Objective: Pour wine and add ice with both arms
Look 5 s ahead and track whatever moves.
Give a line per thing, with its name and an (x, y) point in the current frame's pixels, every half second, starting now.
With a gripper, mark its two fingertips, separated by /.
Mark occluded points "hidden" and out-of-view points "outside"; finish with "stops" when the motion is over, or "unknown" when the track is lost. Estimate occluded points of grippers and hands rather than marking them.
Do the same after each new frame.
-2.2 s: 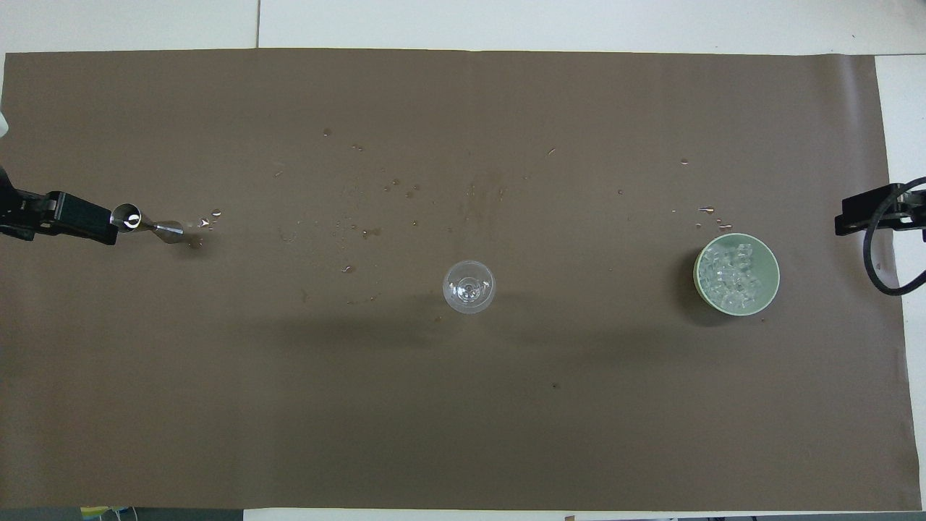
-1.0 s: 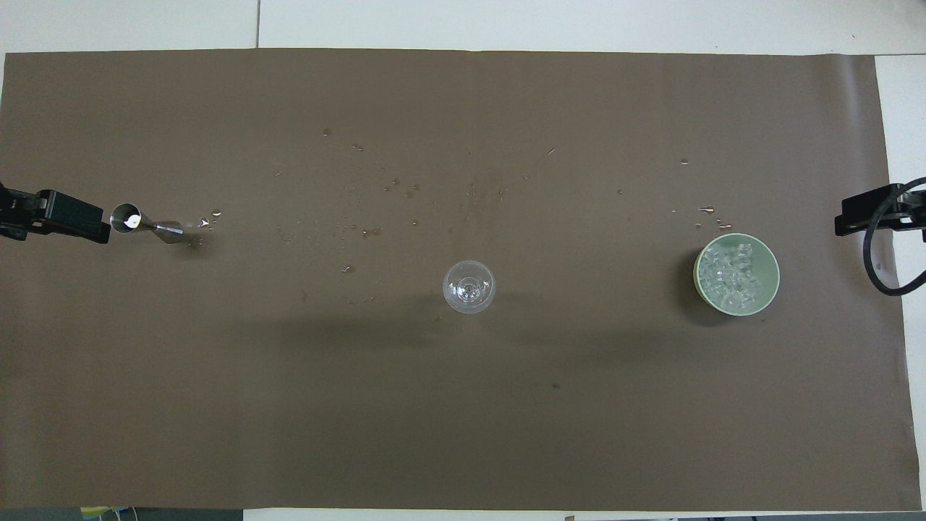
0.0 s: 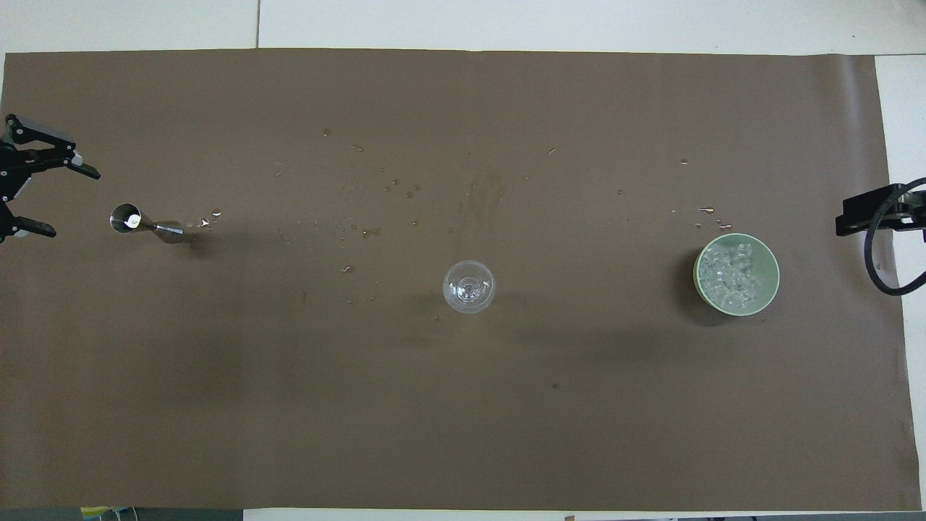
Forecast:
steel jigger: (148, 224) (148, 224) (148, 224) (148, 224) (148, 224) (148, 224) (148, 224) (146, 224) (145, 223) (170, 210) (262, 214)
robot's left gripper: (92, 174)/(52, 228) (84, 159)/(74, 216) (96, 193)/(94, 240) (113, 208)/(116, 255) (144, 206)/(151, 255) (150, 203)/(162, 250) (148, 201)/(161, 248) (158, 209)/(166, 234) (160, 218)/(163, 229) (183, 203)/(185, 217) (271, 213)/(271, 228)

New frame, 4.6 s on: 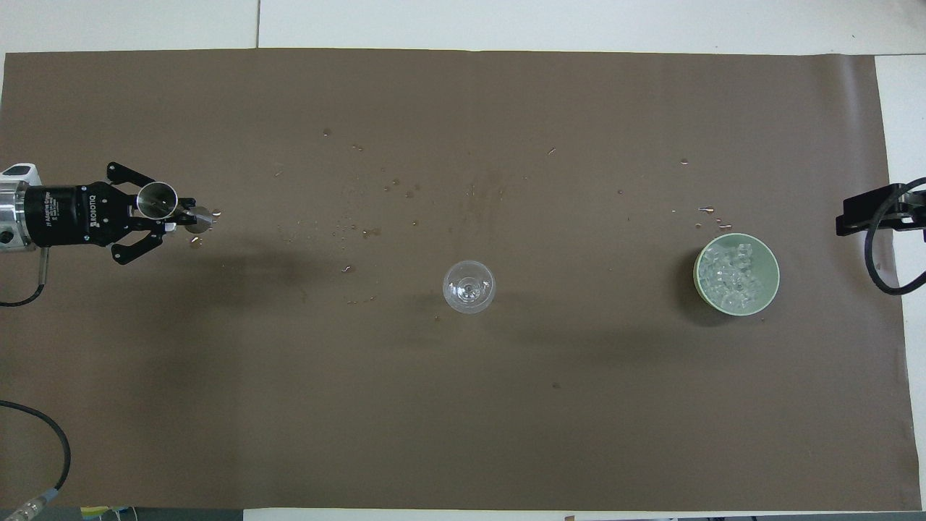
steel jigger: (175, 207) (280, 216) (369, 232) (423, 259) (435, 268) (443, 279) (449, 282) hidden hidden hidden (404, 247)
robot's left gripper: (197, 203)/(198, 217) (291, 214)/(290, 229) (386, 235)/(385, 251) (414, 257)/(413, 272) (419, 266)/(418, 281) (424, 265)/(421, 280) (420, 264)/(416, 278) (425, 262)/(419, 275) (425, 257)/(419, 270) (420, 250)/(416, 264) (391, 231)/(388, 246)
robot's right gripper: outside/(847, 226) outside/(858, 228) (900, 234)/(825, 230) (821, 248)/(758, 244) (782, 247)/(727, 250) (760, 263)/(716, 267) (751, 272)/(714, 275) (746, 272)/(713, 276) (745, 268)/(714, 272) (740, 272)/(715, 275) (737, 276)/(714, 279)

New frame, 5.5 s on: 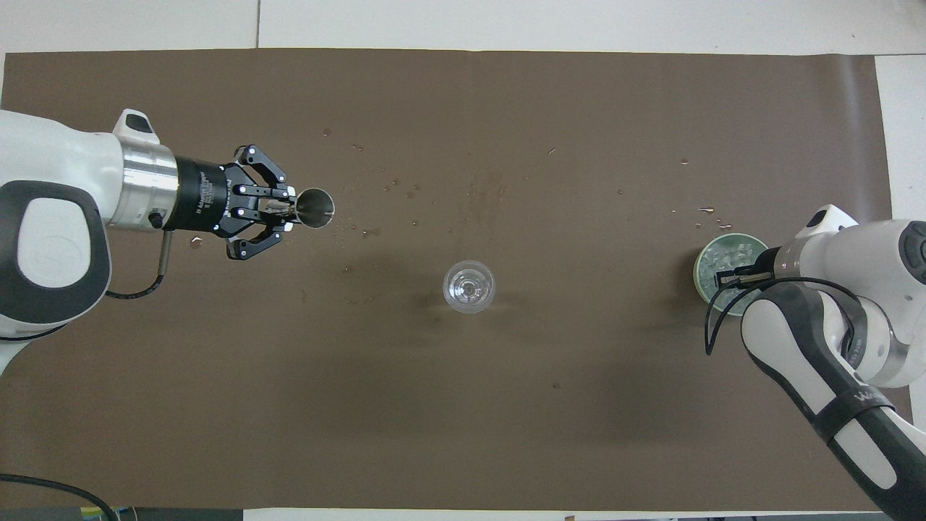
steel jigger: (311, 210) (215, 214) (161, 218) (145, 220) (141, 223) (146, 227) stops
robot's left gripper: (307, 202)/(306, 218) (219, 210)/(221, 225) (175, 207)/(178, 220) (157, 214)/(160, 225) (156, 217)/(160, 227) (161, 218)/(165, 228) (143, 207)/(158, 250) (107, 205)/(108, 258) (110, 189)/(79, 237) (99, 188)/(49, 226) (109, 195)/(43, 216)
robot's right gripper: (732, 277)/(718, 279) (735, 273)/(721, 275) (726, 251)/(708, 253) (577, 255)/(556, 255) (483, 277)/(463, 277) (477, 279)/(457, 279) (486, 288)/(453, 286) (575, 240)/(520, 233) (729, 223)/(658, 211) (867, 225)/(793, 216) outside/(858, 240)

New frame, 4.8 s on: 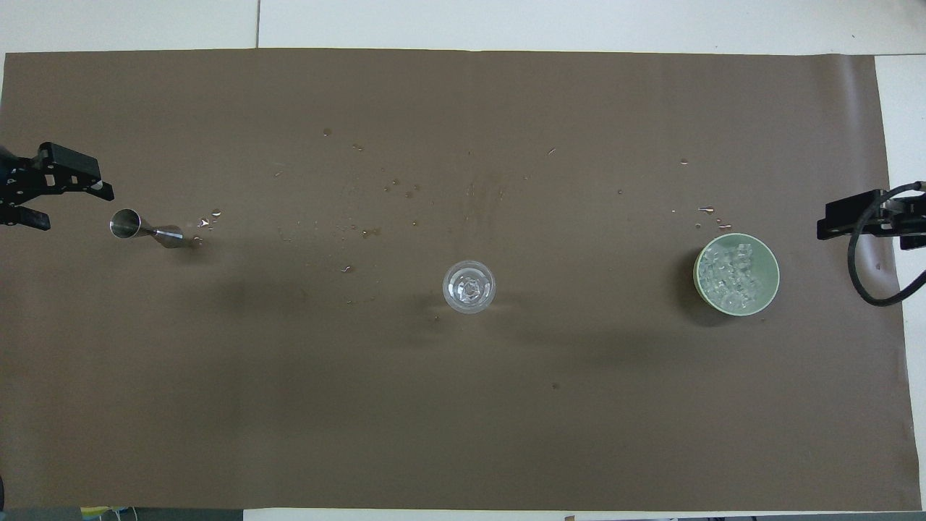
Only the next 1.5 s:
robot's left gripper: (107, 193)/(47, 221) (124, 201)/(52, 213) (103, 225)/(26, 230) (100, 237)/(23, 240)
robot's right gripper: (904, 239)/(825, 230) outside/(893, 244) outside/(884, 238) outside/(864, 238)

